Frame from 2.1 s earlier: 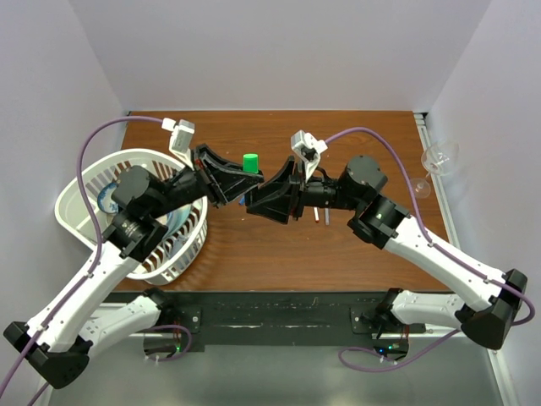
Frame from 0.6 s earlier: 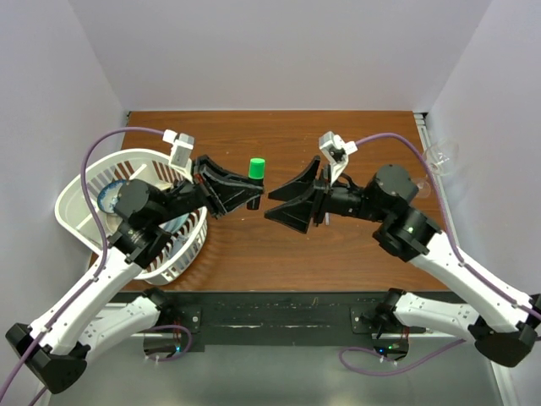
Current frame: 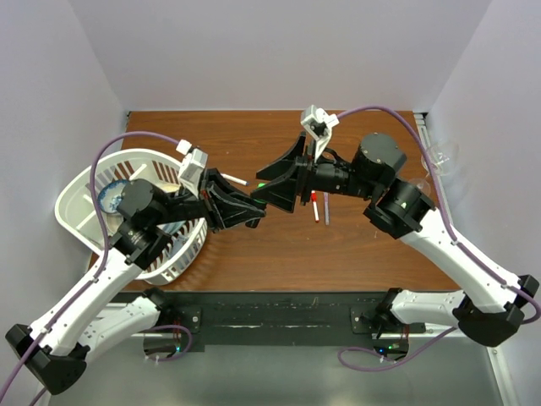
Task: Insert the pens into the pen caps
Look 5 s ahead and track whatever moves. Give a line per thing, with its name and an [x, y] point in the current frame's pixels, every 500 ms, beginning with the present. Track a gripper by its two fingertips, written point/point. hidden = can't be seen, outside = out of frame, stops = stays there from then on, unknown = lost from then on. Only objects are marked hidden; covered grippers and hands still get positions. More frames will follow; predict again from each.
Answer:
black highlighter with green cap: [258, 206] [264, 216] [268, 209] [264, 207] [265, 206] [274, 206] [283, 206] [291, 208] [305, 211] stops
robot's left gripper: [265, 207]/[265, 210] [272, 214]/[272, 216] [275, 207]/[275, 209] [269, 204]/[270, 205] [266, 196]/[266, 198] [278, 175]/[280, 176] [287, 203]/[289, 203] [284, 208]/[294, 206] [257, 176]/[280, 174] [197, 188]/[225, 193] [181, 206]/[210, 213]
robot's right gripper: [251, 192]/[256, 175] [260, 197]/[260, 195] [263, 191]/[264, 189] [259, 190]/[261, 188] [264, 188]/[270, 186] [293, 184]/[316, 177] [317, 193]/[345, 191] [312, 199]/[340, 196] [294, 193]/[321, 187] [254, 167]/[273, 159] [237, 177]/[251, 168]

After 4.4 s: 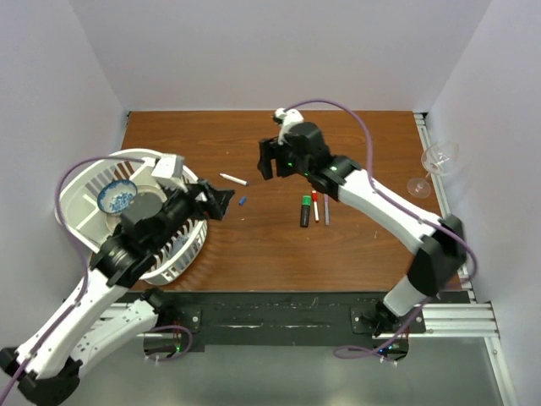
white pen with blue tip: [234, 179] [234, 179] [234, 179] [236, 181] [260, 193] [275, 199] [270, 201] [267, 207] [267, 210] [276, 207] [308, 199]
robot's left gripper: [205, 185]/[232, 189] [180, 205]/[209, 211] [182, 206]/[211, 214] [182, 206]/[210, 214] [207, 205]/[229, 208] [232, 206]/[249, 205] [249, 187]/[265, 186] [269, 186]/[270, 186] [273, 193]/[274, 194] [262, 183]/[277, 186] [245, 171]/[261, 175]
robot's right gripper: [259, 166]/[280, 159] [238, 175]/[252, 166] [238, 185]/[248, 179] [243, 187]/[244, 186] [274, 213]/[276, 212] [277, 207]/[278, 206] [274, 209]/[275, 208] [267, 217]/[272, 215] [263, 219]/[270, 216] [270, 217]/[270, 217] [307, 208]/[307, 207]

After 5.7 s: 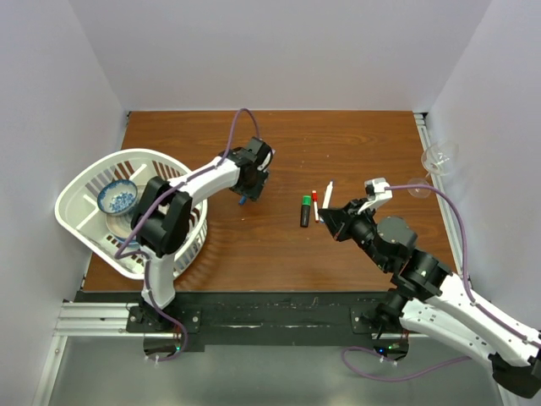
white pen with blue tip: [326, 201] [326, 201] [326, 201] [316, 208] [290, 216] [275, 216] [270, 214] [269, 213] stops
small blue pen cap: [243, 200] [243, 200] [243, 200] [249, 208] [264, 186] [266, 179] [266, 181] stops
robot's left gripper: [241, 193]/[252, 198] [235, 196]/[245, 200] [242, 199]/[244, 200] [248, 206]/[248, 206] [269, 175]/[269, 175] [266, 177]/[266, 177] [266, 178]/[266, 178] [266, 183]/[266, 183] [265, 183]/[265, 183] [265, 181]/[265, 181] [264, 186]/[264, 186]
robot's right gripper: [321, 209]/[321, 209] [322, 209]/[322, 209] [322, 209]/[323, 209] [314, 215]/[315, 215] [285, 226]/[286, 225] [271, 224]/[271, 224] [267, 224]/[267, 224] [266, 223]/[267, 223] stops

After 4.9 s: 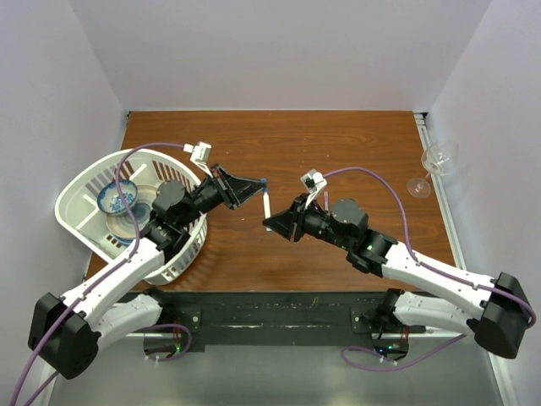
white pen with blue tip: [267, 211] [268, 206] [273, 206] [273, 211] [268, 217] [265, 220] [265, 218] [264, 215] [263, 213] [271, 205] [283, 195]
small blue pen cap: [264, 184] [264, 182] [270, 182] [270, 187] [264, 193] [260, 196] [258, 195] [256, 194] [254, 192] [266, 184] [283, 174]
robot's left gripper: [264, 183]/[264, 183] [260, 187]/[261, 187] [257, 178]/[264, 186] [264, 177]/[268, 189] [269, 178]/[270, 181] [265, 185]/[265, 185] [262, 187]/[262, 187] [261, 185]/[261, 185] [259, 184]/[259, 184] [269, 159]/[271, 164] [236, 144]/[258, 161]
robot's right gripper: [265, 221]/[265, 220] [264, 218]/[264, 218] [272, 215]/[272, 215] [270, 223]/[270, 222] [267, 226]/[267, 226] [262, 227]/[262, 227] [264, 225]/[264, 225] [264, 221]/[265, 220] [263, 219]/[263, 218] [263, 201]/[263, 200] [283, 200]/[284, 200]

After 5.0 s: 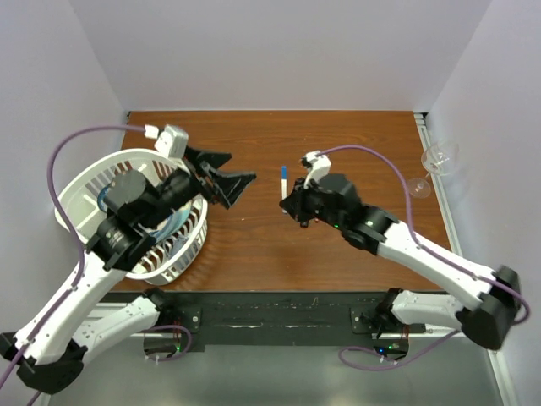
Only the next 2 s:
white pen with blue tip: [284, 194] [285, 202] [289, 205] stops
small blue pen cap: [284, 173] hidden hidden hidden [292, 191]
robot's left gripper: [233, 154]/[255, 172] [219, 193]/[244, 208] [212, 191]/[238, 206] [213, 191]/[239, 206] [218, 182]/[242, 199]
robot's right gripper: [283, 202]/[284, 202] [285, 209]/[286, 209] [287, 211]/[290, 211] [280, 197]/[306, 196] [301, 190]/[328, 187]

